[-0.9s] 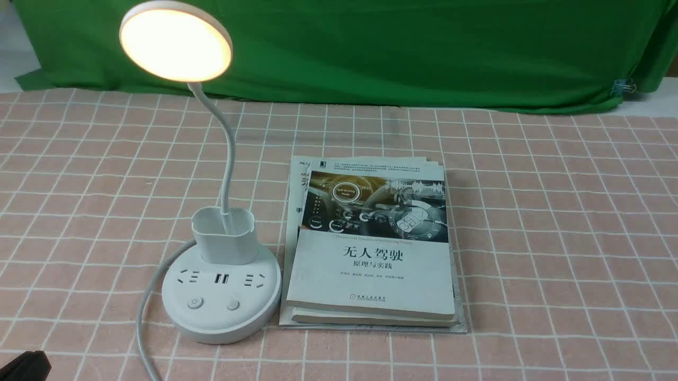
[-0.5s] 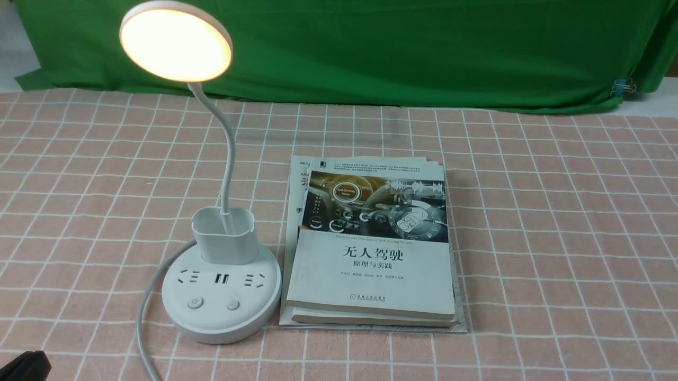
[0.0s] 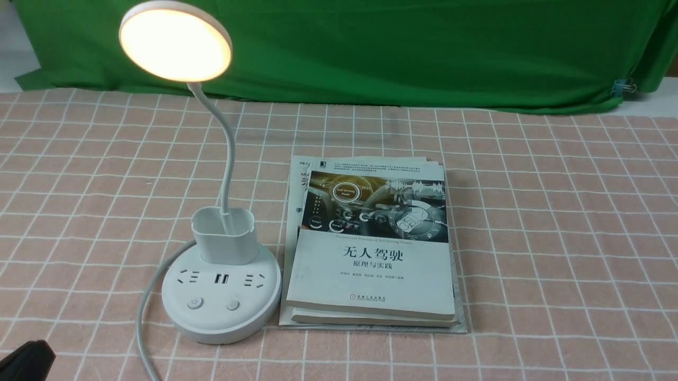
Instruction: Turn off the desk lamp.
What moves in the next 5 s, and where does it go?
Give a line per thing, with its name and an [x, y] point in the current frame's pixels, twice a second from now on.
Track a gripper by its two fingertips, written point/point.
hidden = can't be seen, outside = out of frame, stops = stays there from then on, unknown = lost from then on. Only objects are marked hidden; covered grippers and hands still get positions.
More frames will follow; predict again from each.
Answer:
robot's left gripper: [34, 337]/[34, 337] outside [112, 285]/[113, 285] [224, 289]/[224, 290] [244, 283]/[244, 283] [241, 280]/[241, 281] [244, 279]/[244, 279] [242, 271]/[243, 271] [244, 287]/[244, 287] [225, 244]/[225, 245] [122, 274]/[122, 274]

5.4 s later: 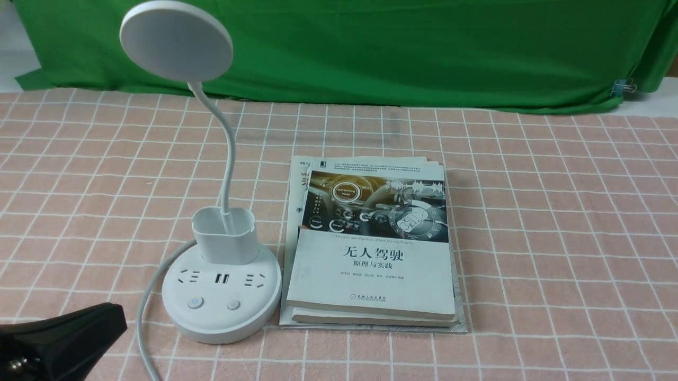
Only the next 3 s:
robot's left gripper: [114, 297]/[114, 297] [111, 301]/[112, 301] [5, 332]/[6, 332] [16, 344]/[16, 344] stops

